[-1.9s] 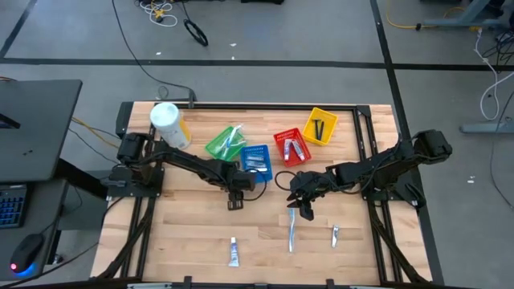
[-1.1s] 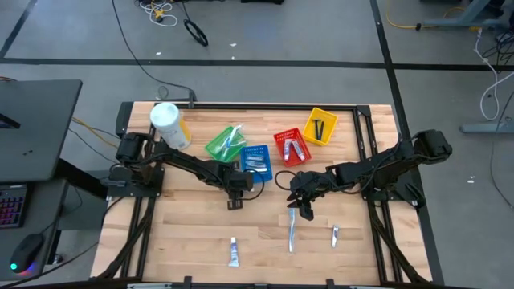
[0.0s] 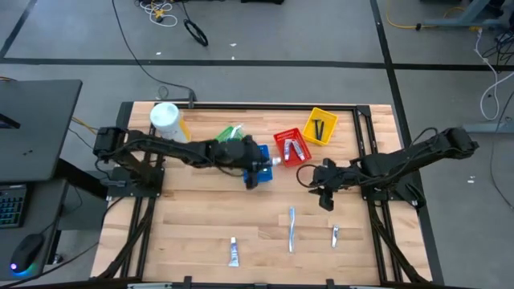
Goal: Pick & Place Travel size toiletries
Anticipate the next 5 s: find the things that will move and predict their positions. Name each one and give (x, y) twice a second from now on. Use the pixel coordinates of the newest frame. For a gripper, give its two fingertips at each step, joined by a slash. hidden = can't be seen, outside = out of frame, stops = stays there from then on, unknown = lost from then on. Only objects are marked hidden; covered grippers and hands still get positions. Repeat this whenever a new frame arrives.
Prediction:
small toothpaste tube: (268, 162) (271, 160) (274, 159) (275, 157) (275, 156) (276, 155) (281, 152) (287, 149) stops
robot's left gripper: (270, 162)/(271, 166) (272, 149)/(273, 153) (275, 157)/(275, 161) (275, 156)/(276, 160) (276, 156)/(276, 160) (275, 156)/(276, 160) (272, 149)/(273, 156) (270, 148)/(272, 157) (269, 148)/(272, 157) (266, 157)/(268, 166) (266, 170)/(267, 179)
robot's right gripper: (309, 192)/(310, 185) (295, 157)/(298, 150) (280, 167)/(282, 156) (279, 164)/(281, 153) (277, 161)/(279, 154) (276, 157)/(277, 153) (280, 149)/(281, 146) (290, 138)/(293, 136) (287, 141)/(292, 136) (285, 153)/(289, 145) (292, 187)/(291, 178)

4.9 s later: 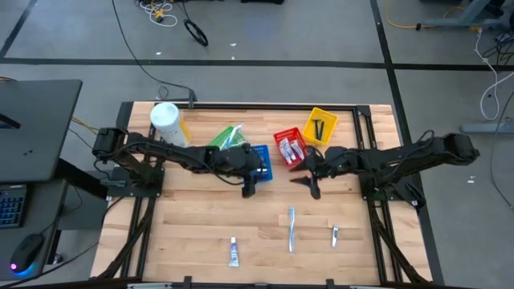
wrapped light blue toothbrush: (292, 230) (292, 230) (292, 230) (292, 230) (288, 226) (284, 222) (283, 223) (279, 222) (275, 212) (270, 201) (266, 189)
robot's left gripper: (266, 168)/(267, 177) (266, 172)/(267, 181) (262, 180)/(262, 189) (258, 200)/(257, 210) (257, 204)/(255, 214) (257, 203)/(256, 212) (257, 203)/(256, 212) (257, 203)/(256, 212) (257, 203)/(256, 212) (258, 193)/(259, 203) (257, 184)/(258, 193)
robot's right gripper: (290, 180)/(289, 171) (298, 194)/(298, 185) (299, 201)/(299, 192) (294, 201)/(293, 193) (295, 228)/(291, 219) (291, 223)/(286, 215) (285, 225)/(281, 219) (284, 222)/(279, 214) (280, 219)/(279, 216) (274, 198)/(274, 197) (272, 189)/(272, 188)

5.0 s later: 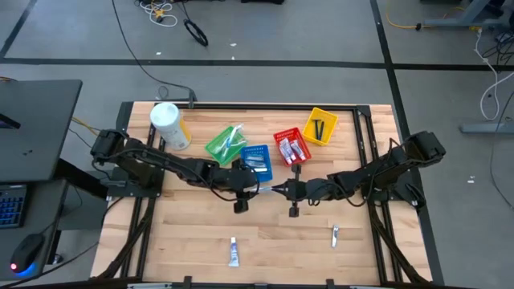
wrapped light blue toothbrush: (266, 189) (253, 174) (240, 158) (227, 143) stops
robot's left gripper: (257, 184)/(258, 193) (258, 185)/(258, 187) (251, 175)/(251, 176) (222, 143)/(223, 144) (224, 144)/(224, 145) (220, 145)/(222, 147) (226, 143)/(230, 148) (237, 152)/(240, 158) (242, 179)/(242, 187) stops
robot's right gripper: (272, 189)/(272, 188) (271, 187)/(271, 185) (269, 185)/(269, 179) (269, 174)/(270, 166) (269, 173)/(270, 165) (268, 175)/(269, 167) (268, 175)/(269, 167) (268, 181)/(269, 172) (269, 187)/(269, 179) (285, 218)/(286, 210) (332, 235)/(339, 231)

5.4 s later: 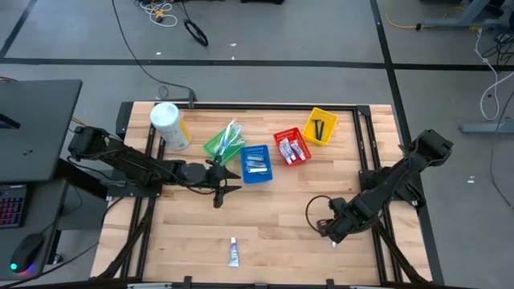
silver nail clipper: (335, 236) (337, 234) (314, 218) (291, 202) (278, 190) (270, 181) (263, 171) stops
robot's left gripper: (241, 178)/(242, 187) (240, 179)/(241, 187) (240, 179)/(240, 187) (240, 176)/(241, 183) (243, 171)/(245, 178) (249, 167)/(251, 173) (250, 170)/(252, 176) (243, 215)/(239, 223) (239, 240)/(234, 248) (238, 248)/(233, 256) (240, 243)/(238, 249)
robot's right gripper: (333, 231)/(340, 230) (333, 228)/(340, 227) (336, 227)/(339, 226) (301, 209)/(303, 208) (264, 170)/(265, 168) (260, 160)/(262, 158) (258, 162)/(261, 156) (257, 197)/(257, 188) (262, 217)/(262, 209) (269, 232)/(268, 223) (268, 230)/(268, 221)

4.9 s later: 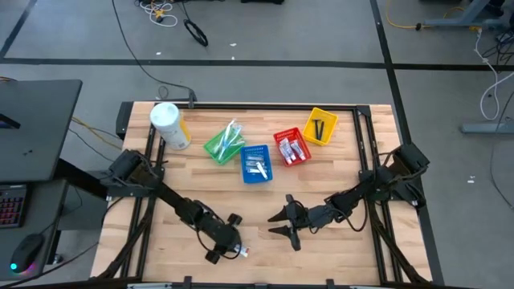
small toothpaste tube: (238, 248) (250, 235) (287, 186) (285, 149) (287, 142) (291, 152) (292, 155) (292, 157) (292, 157) (293, 156) (295, 151)
robot's left gripper: (239, 244)/(236, 250) (251, 234)/(250, 237) (286, 187)/(286, 191) (289, 136)/(289, 140) (287, 141)/(287, 145) (290, 151)/(289, 154) (289, 156)/(288, 160) (289, 156)/(289, 160) (288, 159)/(288, 163) (287, 156)/(287, 160) (285, 148)/(286, 157)
robot's right gripper: (268, 230)/(268, 221) (271, 228)/(270, 218) (305, 194)/(307, 184) (311, 170)/(315, 162) (311, 154)/(316, 147) (302, 156)/(306, 149) (292, 163)/(295, 155) (295, 163)/(298, 154) (294, 160)/(296, 155) (296, 157)/(296, 157) (306, 147)/(306, 146)

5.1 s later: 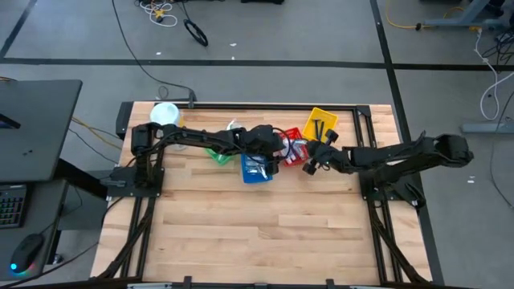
robot's left gripper: (285, 148)/(286, 157) (285, 148)/(286, 157) (275, 152)/(276, 161) (242, 136)/(245, 147) (208, 138)/(211, 148) (190, 135)/(193, 145) (196, 147)/(198, 158) (196, 152)/(197, 162) (198, 157)/(198, 167) (200, 158)/(200, 168) (201, 159)/(202, 170)
robot's right gripper: (306, 145)/(306, 145) (299, 149)/(301, 147) (287, 158)/(289, 151) (296, 163)/(296, 156) (307, 163)/(306, 156) (308, 163)/(308, 156) (320, 162)/(320, 155) (327, 165)/(327, 157) (324, 165)/(323, 158) stops

